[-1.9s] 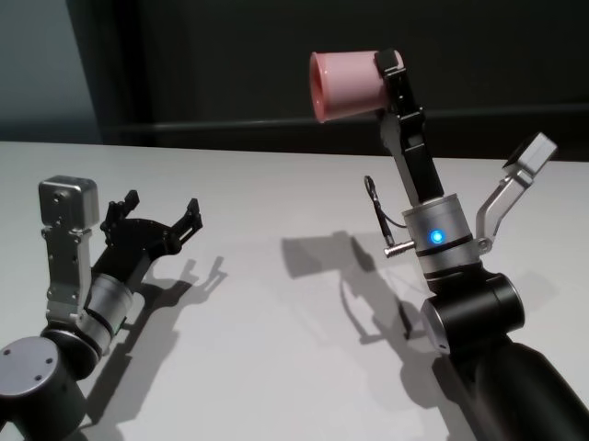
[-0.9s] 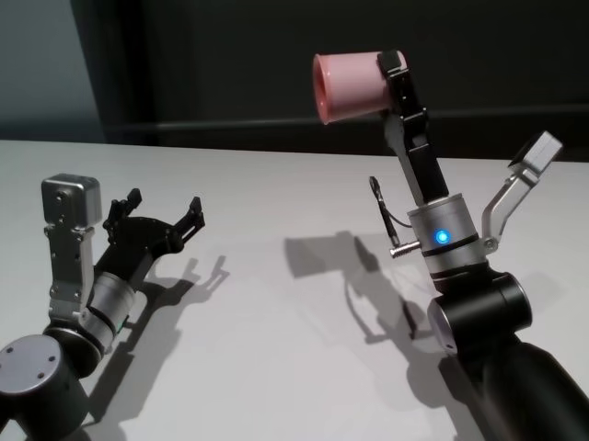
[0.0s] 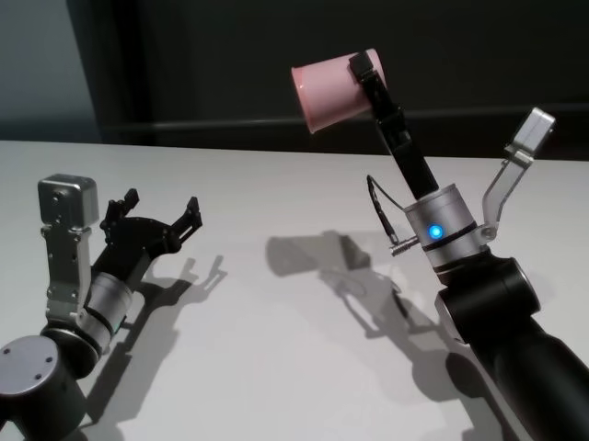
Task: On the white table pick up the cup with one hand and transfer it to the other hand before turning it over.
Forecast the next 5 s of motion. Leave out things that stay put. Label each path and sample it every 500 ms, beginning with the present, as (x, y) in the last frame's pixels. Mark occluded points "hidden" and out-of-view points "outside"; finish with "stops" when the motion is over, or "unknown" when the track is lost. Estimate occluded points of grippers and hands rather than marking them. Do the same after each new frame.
pink plastic cup: (338, 89) (318, 112) (302, 141) (290, 164) (278, 187) (273, 206) (271, 225) (269, 243) (267, 250) (263, 252) (262, 253)
robot's right gripper: (359, 76) (338, 94) (314, 122) (299, 146) (283, 170) (271, 191) (266, 213) (265, 226) (262, 233) stops

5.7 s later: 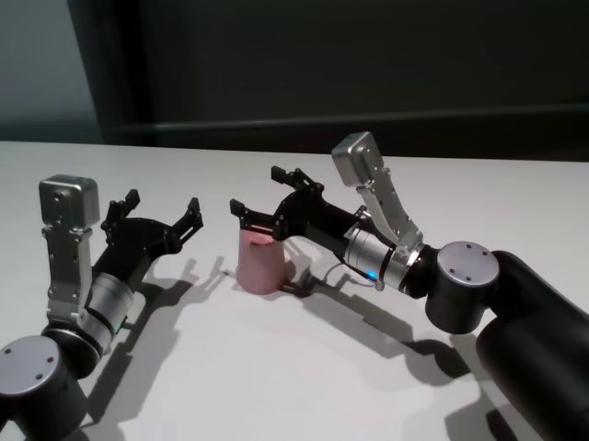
robot's right gripper: (263, 188) (300, 172) (333, 173) (351, 179) (364, 188) (386, 195) (410, 197) (422, 188) stops

